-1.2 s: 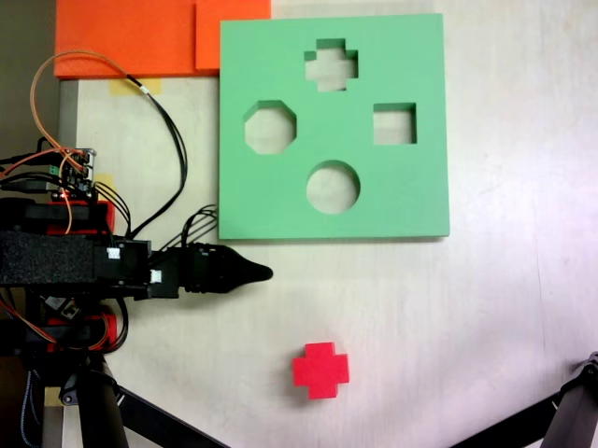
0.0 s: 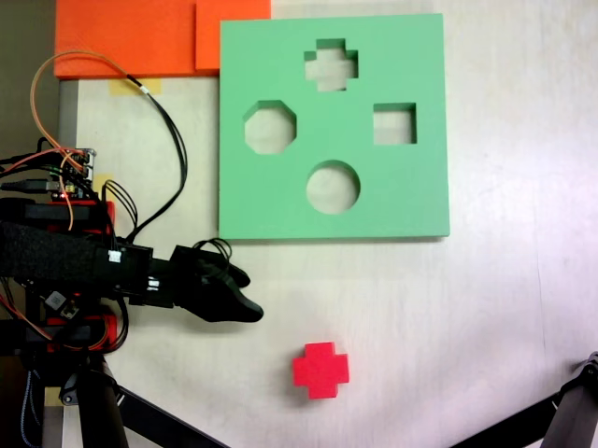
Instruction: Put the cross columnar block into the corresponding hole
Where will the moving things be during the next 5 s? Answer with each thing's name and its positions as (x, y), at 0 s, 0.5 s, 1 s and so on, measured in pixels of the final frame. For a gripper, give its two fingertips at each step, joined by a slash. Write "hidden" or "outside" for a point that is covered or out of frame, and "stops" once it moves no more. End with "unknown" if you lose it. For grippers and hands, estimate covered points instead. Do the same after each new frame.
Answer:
red cross-shaped block: (320, 371) (320, 371) (320, 371) (320, 371) (320, 371) (320, 370) (320, 369) (312, 340) (312, 228) (310, 100) (299, 75)
black robot gripper: (249, 282)/(262, 315) (240, 297)/(239, 346) (224, 301)/(225, 357) (261, 318)/(262, 379) (297, 335)/(298, 401) (325, 349)/(326, 414) (322, 349)/(320, 388) (313, 320)/(308, 364) (306, 206)/(304, 256) (299, 78)/(303, 128) (292, 55)/(295, 101)

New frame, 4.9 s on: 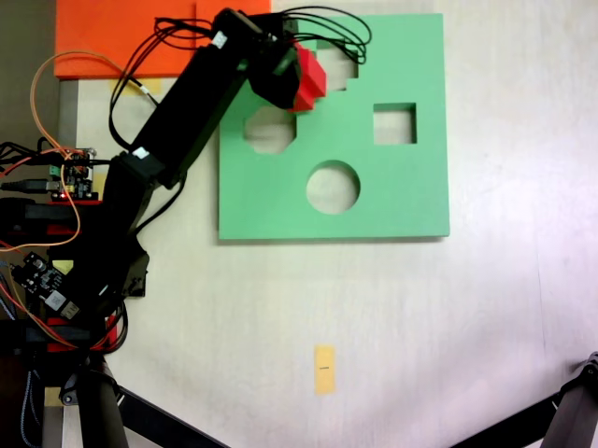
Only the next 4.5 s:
red cross-shaped block: (295, 78) (316, 62) (325, 60) (329, 59) stops
black robot gripper: (289, 58)/(292, 105) (305, 43)/(308, 88) (313, 41)/(316, 87) (327, 41)/(331, 90) (316, 117)/(327, 172) (299, 211)/(317, 275) (280, 273)/(296, 316) (269, 279)/(273, 282) (269, 275)/(273, 276) (269, 275)/(273, 276)

